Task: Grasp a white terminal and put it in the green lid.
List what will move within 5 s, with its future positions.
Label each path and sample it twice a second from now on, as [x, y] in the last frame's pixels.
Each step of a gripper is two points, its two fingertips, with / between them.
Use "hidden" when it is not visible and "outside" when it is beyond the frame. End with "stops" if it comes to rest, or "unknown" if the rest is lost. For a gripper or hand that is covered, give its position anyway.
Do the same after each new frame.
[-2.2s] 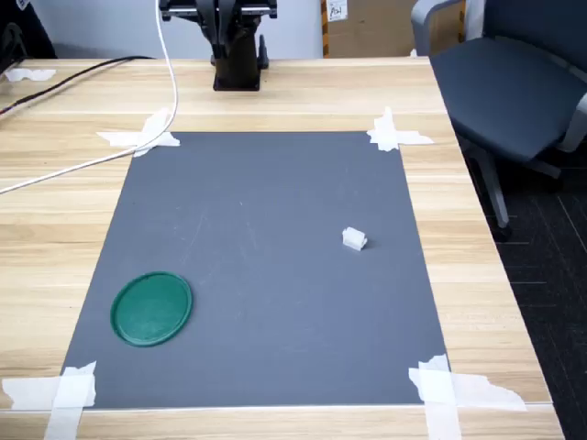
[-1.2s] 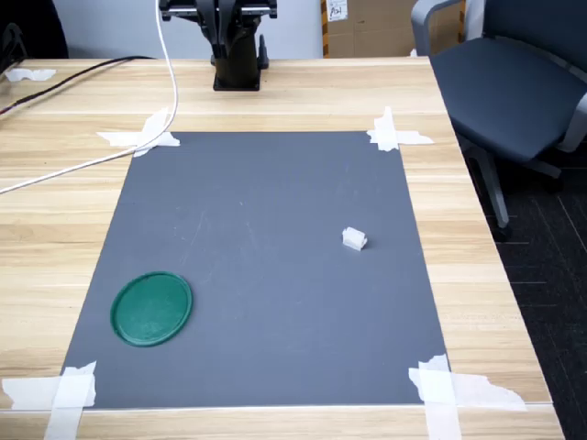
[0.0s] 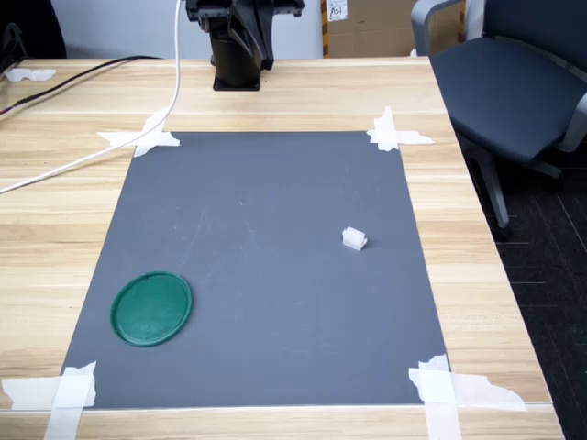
gripper: [268, 67]/[268, 67] [265, 60]/[265, 60] [302, 68]/[302, 68] [333, 54]/[329, 56] [322, 81]/[293, 96] [331, 87]/[295, 104] [338, 145]/[313, 168] [345, 196]/[326, 224] [369, 206]/[351, 238] [364, 203]/[346, 235] [368, 213]/[352, 244]

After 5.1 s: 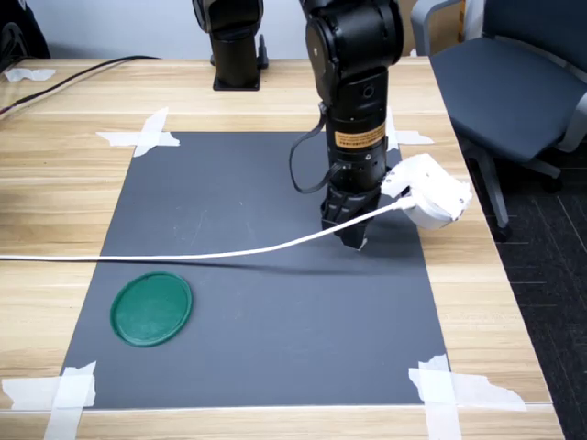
white terminal block: [355, 239] [355, 239] [355, 239] [363, 224] [311, 216] [196, 218] [116, 225] hidden hidden hidden hidden
gripper: [369, 215]/[353, 246] [364, 225]/[349, 253] [354, 236]/[350, 242] [361, 230]/[357, 236] [322, 211]/[316, 217] [202, 222]/[193, 228] [104, 220]/[93, 224] [116, 261]/[105, 266] [152, 279]/[142, 285] [169, 282]/[137, 302] [114, 293]/[59, 306]

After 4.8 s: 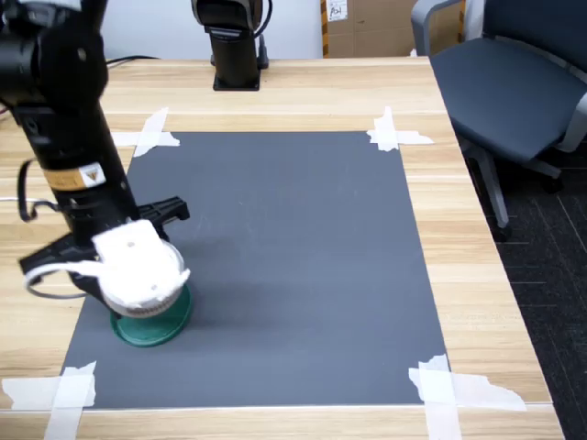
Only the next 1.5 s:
gripper: [163, 290]/[120, 313] [52, 251]/[44, 252] [54, 64]/[53, 64] outside

